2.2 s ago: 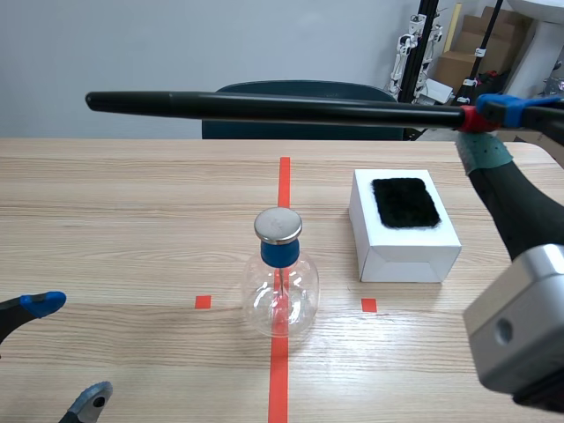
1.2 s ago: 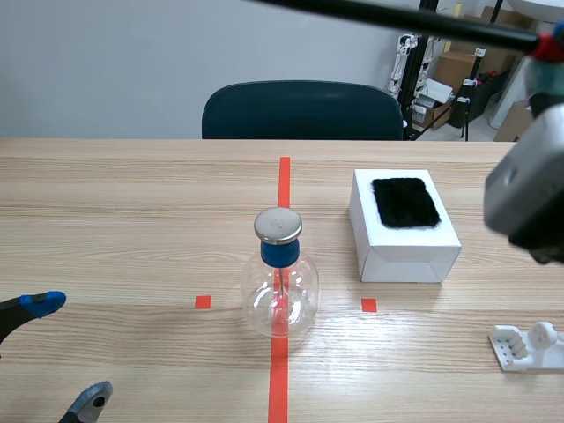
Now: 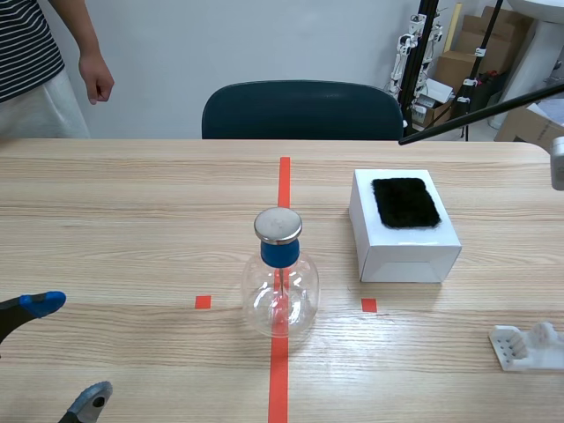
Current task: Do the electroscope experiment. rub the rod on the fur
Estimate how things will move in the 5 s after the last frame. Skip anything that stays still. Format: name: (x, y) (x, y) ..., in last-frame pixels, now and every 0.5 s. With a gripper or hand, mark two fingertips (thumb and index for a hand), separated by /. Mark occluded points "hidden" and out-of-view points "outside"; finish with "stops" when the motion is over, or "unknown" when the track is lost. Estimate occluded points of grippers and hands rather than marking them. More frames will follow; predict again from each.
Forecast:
black rod with red tape: (518, 102) (488, 124) (497, 145) (502, 152) (496, 153) (482, 160) (485, 161) (497, 158) (504, 153) (498, 155) (500, 151)
human hand: (93, 103)/(103, 99) (81, 111)/(93, 108) (88, 109)/(99, 106) (90, 109)/(101, 106) (90, 109)/(100, 107) (90, 110)/(100, 107) (90, 110)/(101, 108) (90, 110)/(101, 107) stops
robot's right gripper: outside (551, 112)/(550, 104) (561, 139)/(560, 131) (550, 144)/(548, 136) (553, 145)/(551, 137) (559, 150)/(558, 142) (544, 149)/(542, 142) (539, 151)/(537, 143) outside/(562, 135) outside/(562, 130) (536, 133)/(533, 126)

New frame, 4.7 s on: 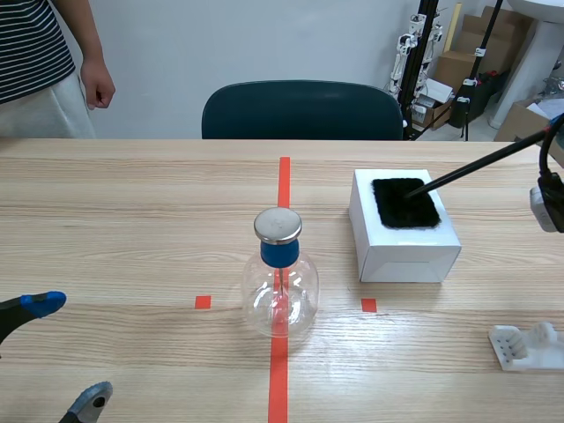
black rod with red tape: (500, 155) (500, 149) (506, 153) (510, 155) (511, 151) (495, 151) (482, 156) (493, 156) (479, 163) (507, 147) (507, 88)
human hand: (91, 108)/(102, 106) (94, 107)/(106, 104) (93, 108)/(105, 105) (92, 108)/(104, 106) (92, 108)/(103, 106) (90, 108)/(100, 105) (33, 119)/(45, 115) outside outside outside outside
robot's right gripper: (557, 140)/(554, 133) (557, 131)/(555, 123) (541, 137)/(539, 130) (552, 144)/(549, 136) outside (535, 137)/(532, 130) (546, 136)/(543, 129) outside/(561, 130) (533, 144)/(530, 137) (560, 127)/(557, 119) outside

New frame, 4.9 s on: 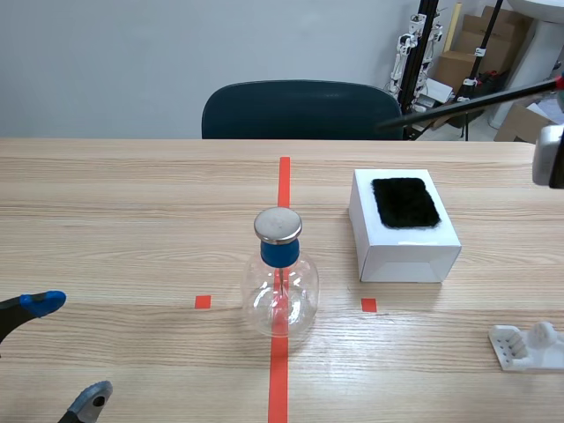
black rod with red tape: (499, 98) (540, 48) (525, 68) (383, 190) (372, 207) (362, 223) (351, 239) stops
robot's right gripper: outside outside outside (516, 205)/(532, 192) (488, 245)/(501, 232) stops

